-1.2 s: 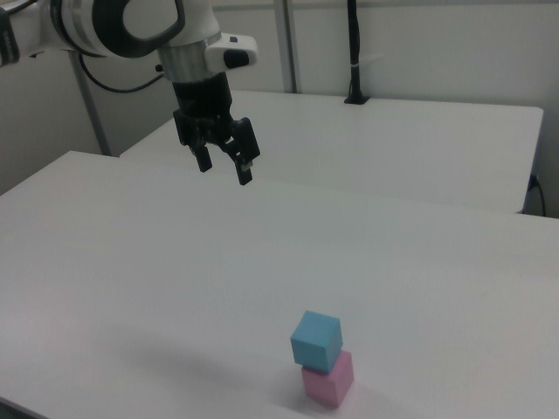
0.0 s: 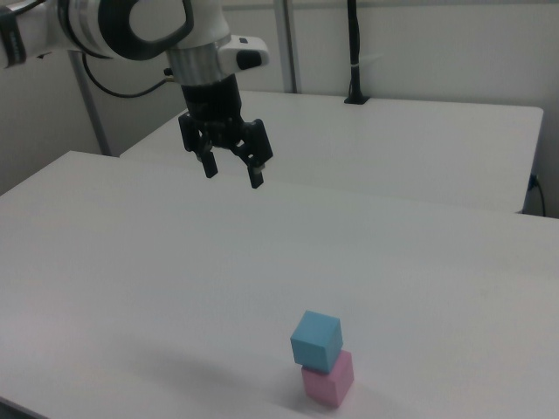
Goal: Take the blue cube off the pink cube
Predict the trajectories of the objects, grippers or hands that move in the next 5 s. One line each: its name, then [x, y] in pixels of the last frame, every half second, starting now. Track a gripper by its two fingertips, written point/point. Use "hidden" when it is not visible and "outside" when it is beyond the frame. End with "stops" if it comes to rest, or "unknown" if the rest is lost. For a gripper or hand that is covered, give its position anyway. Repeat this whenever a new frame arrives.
blue cube: [316, 341] [316, 341] [316, 341] [317, 342] [318, 342] [311, 325] [279, 299] [221, 272] [210, 273] [214, 281] [214, 281]
gripper: [258, 186]/[216, 177] [307, 235]/[254, 228] [332, 308]/[281, 296] [341, 333]/[292, 320] [341, 345]/[296, 333] [332, 343]/[304, 334] [288, 284]/[264, 276] [221, 261]/[200, 256] [221, 284]/[202, 278] [230, 281]/[198, 271] [226, 216]/[193, 202]

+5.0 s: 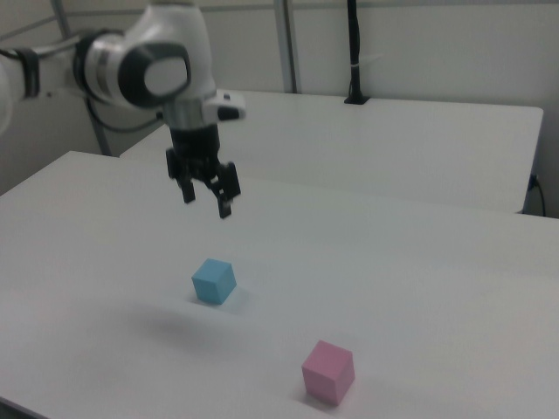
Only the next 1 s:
gripper: [226, 215]/[193, 201] [222, 182]/[188, 167] [246, 172]/[208, 161]

